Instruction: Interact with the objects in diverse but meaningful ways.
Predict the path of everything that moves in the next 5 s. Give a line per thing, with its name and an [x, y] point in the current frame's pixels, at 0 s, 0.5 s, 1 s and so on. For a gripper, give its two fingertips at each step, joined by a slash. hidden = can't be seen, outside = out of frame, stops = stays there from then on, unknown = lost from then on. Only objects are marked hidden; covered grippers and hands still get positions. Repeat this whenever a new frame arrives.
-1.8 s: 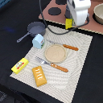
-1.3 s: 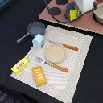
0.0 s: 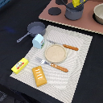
yellow cheese block: [78, 2] [77, 1] [76, 2] [75, 5] [75, 8] [75, 11] stops
gripper: outside outside outside outside outside outside outside outside outside [67, 3]/outside [64, 6]/outside

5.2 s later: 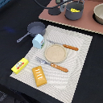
gripper: [63, 7]/outside [57, 11]/[54, 3] [53, 15]/[50, 7] [48, 19]/[46, 11] [44, 20]/[42, 13] [41, 22]/[39, 14] [37, 24]/[35, 17] [35, 25]/[33, 18] [36, 25]/[34, 18] [35, 26]/[34, 19] [35, 26]/[34, 19]

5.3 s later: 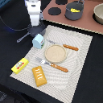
gray frying pan: [35, 30] [36, 32] [36, 32] [35, 30] [35, 28] [35, 26] [34, 27] [34, 29] [34, 30] stops
gripper: [35, 24]/[34, 21] [35, 23]/[35, 22] [35, 22]/[35, 22] [35, 20]/[35, 20] [35, 15]/[35, 15] [34, 14]/[34, 14] [34, 17]/[34, 17] [34, 18]/[34, 18] [34, 20]/[34, 20] [34, 22]/[34, 22] [34, 24]/[34, 19]

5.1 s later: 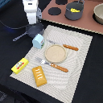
gray frying pan: [34, 31] [34, 31] [34, 31] [34, 31] [34, 31] [34, 32] [33, 32] [33, 27] [35, 20] [39, 15] [45, 11]
gripper: [34, 24]/[34, 19] [35, 25]/[34, 18] [34, 27]/[34, 19] [34, 28]/[34, 20] [34, 27]/[34, 21] [34, 24]/[34, 24] [34, 24]/[34, 24] [36, 18]/[36, 18] [35, 10]/[35, 10] [38, 6]/[38, 6] [45, 2]/[45, 2]

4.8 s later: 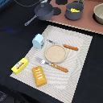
gray frying pan: [43, 12] [49, 9] [54, 7] [53, 8] [52, 8] [52, 8] [52, 8] [53, 9] stops
gripper: [42, 4]/[42, 4] outside outside outside outside outside outside [53, 0]/[53, 0] [54, 1]/[53, 1] [57, 1]/outside outside

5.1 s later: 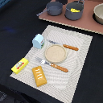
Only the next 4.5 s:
gripper: outside outside outside [64, 2]/outside [60, 12]/[57, 5] [54, 22]/[53, 14] [47, 31]/[48, 22] [41, 38]/[44, 29] [39, 42]/[44, 32] [39, 43]/[44, 34]

